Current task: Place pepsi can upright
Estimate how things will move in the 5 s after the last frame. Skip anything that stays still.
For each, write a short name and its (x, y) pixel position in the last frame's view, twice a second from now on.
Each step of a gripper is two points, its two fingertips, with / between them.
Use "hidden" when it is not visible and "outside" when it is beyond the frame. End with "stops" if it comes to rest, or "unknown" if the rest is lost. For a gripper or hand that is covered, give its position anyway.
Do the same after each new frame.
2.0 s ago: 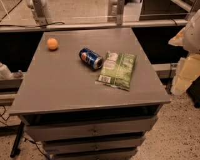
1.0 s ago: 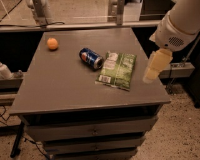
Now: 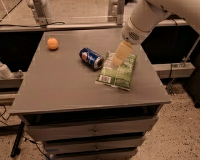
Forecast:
blue pepsi can: (91, 58) (91, 58) (91, 58) (91, 58) (91, 58) (91, 59) (89, 60) (92, 57) (94, 48) (91, 40) (85, 36)
robot gripper: (114, 67)/(125, 32) (105, 63)/(116, 31) (95, 59)/(108, 29) (85, 56)/(98, 29) (77, 59)/(90, 33) (74, 62)/(85, 41) (77, 62)/(84, 51) (80, 59)/(87, 48) (81, 49)/(88, 38) (78, 38)/(84, 29) (73, 32)/(79, 25)

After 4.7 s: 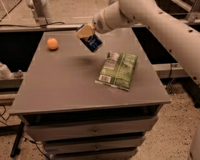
blue pepsi can: (89, 38) (82, 35) (81, 35) (81, 37) (82, 37) (83, 41) (83, 44) (84, 47) (87, 47) (90, 48) (95, 50)
robot gripper: (77, 35)/(83, 27) (71, 30)/(77, 24) (70, 30)/(76, 24) (71, 32)/(78, 26) (73, 32)/(80, 26) (74, 37)/(81, 29) (75, 41)/(83, 32) (77, 44)/(85, 35) (79, 45)/(88, 35) (81, 48)/(91, 35) (83, 56)/(98, 34)

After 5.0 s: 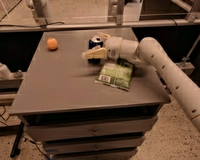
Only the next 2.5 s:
robot gripper: (83, 56)/(98, 34) (89, 53)/(106, 31) (95, 50)/(113, 28) (100, 47)/(117, 24) (108, 36)/(123, 11) (115, 26)/(129, 1)

